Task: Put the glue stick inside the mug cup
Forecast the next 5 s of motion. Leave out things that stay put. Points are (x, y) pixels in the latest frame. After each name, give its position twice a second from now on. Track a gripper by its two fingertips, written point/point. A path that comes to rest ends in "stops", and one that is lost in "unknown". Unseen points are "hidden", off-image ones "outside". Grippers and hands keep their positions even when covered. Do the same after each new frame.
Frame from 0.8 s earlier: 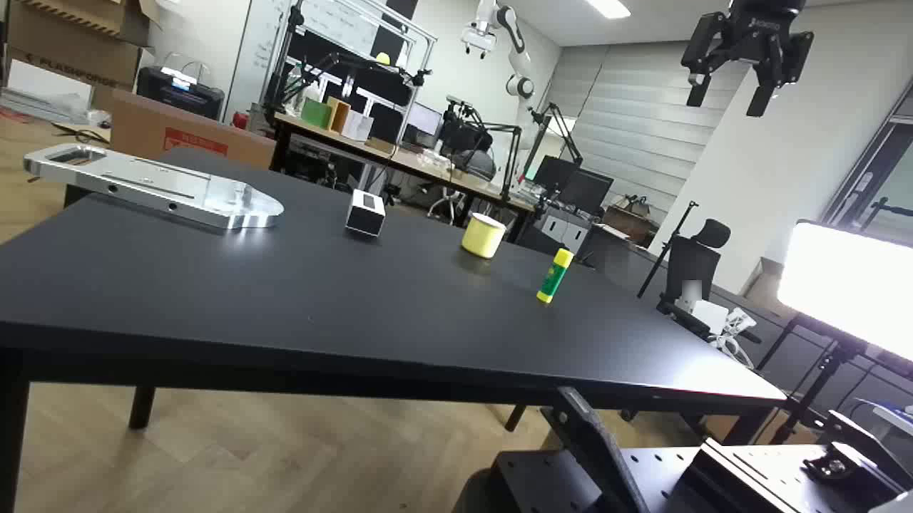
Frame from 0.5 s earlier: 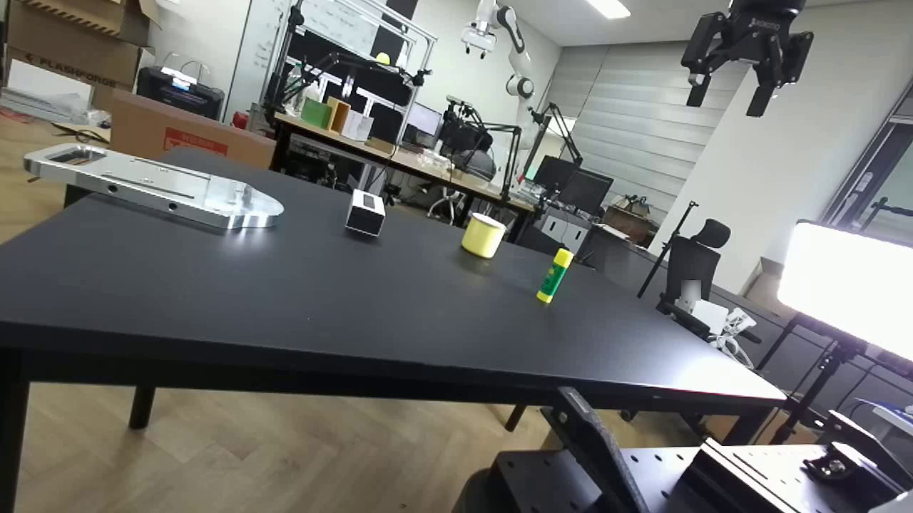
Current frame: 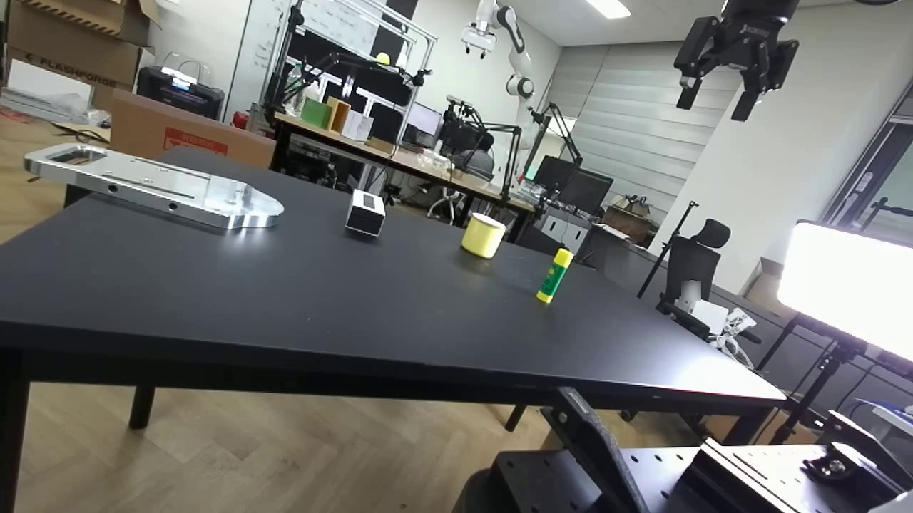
green and yellow glue stick: (555, 276) (555, 276) (555, 276) (555, 276) (555, 276) (555, 276) (555, 276) (555, 276) (553, 273) (554, 251) (551, 217)
gripper: (735, 117)/(685, 106) (667, 176)/(637, 165) (621, 222)/(602, 217) (618, 237)/(603, 237) (618, 237)/(602, 237) (607, 235)/(593, 236) (577, 253)/(564, 255) (565, 269)/(554, 271) (558, 268)/(553, 269) (557, 249)/(551, 250) (558, 208)/(553, 210)

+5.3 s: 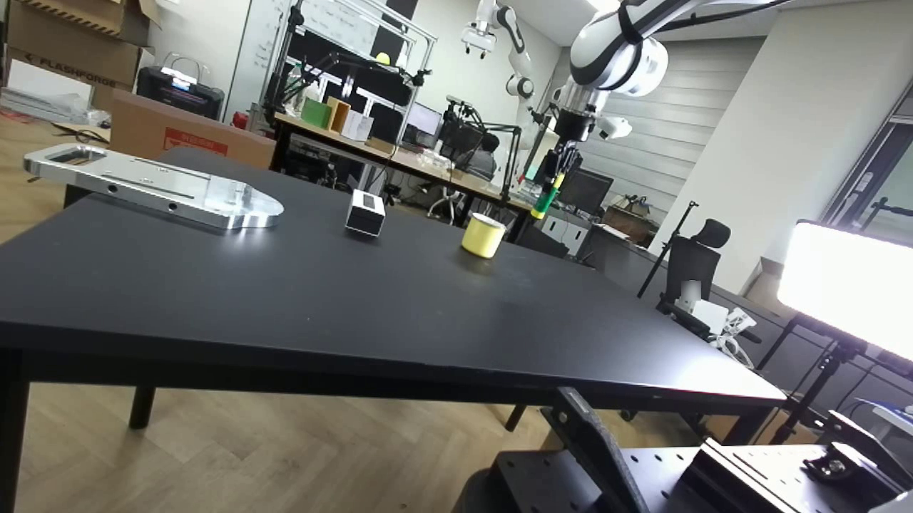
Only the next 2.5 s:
green and yellow glue stick: (548, 194) (542, 190) (541, 191) (529, 192) (513, 203) (497, 214)
gripper: (551, 189)/(546, 191) (545, 184)/(540, 186) (545, 184)/(540, 186) (534, 186)/(529, 187) (510, 191)/(506, 193) (497, 207)/(493, 208)

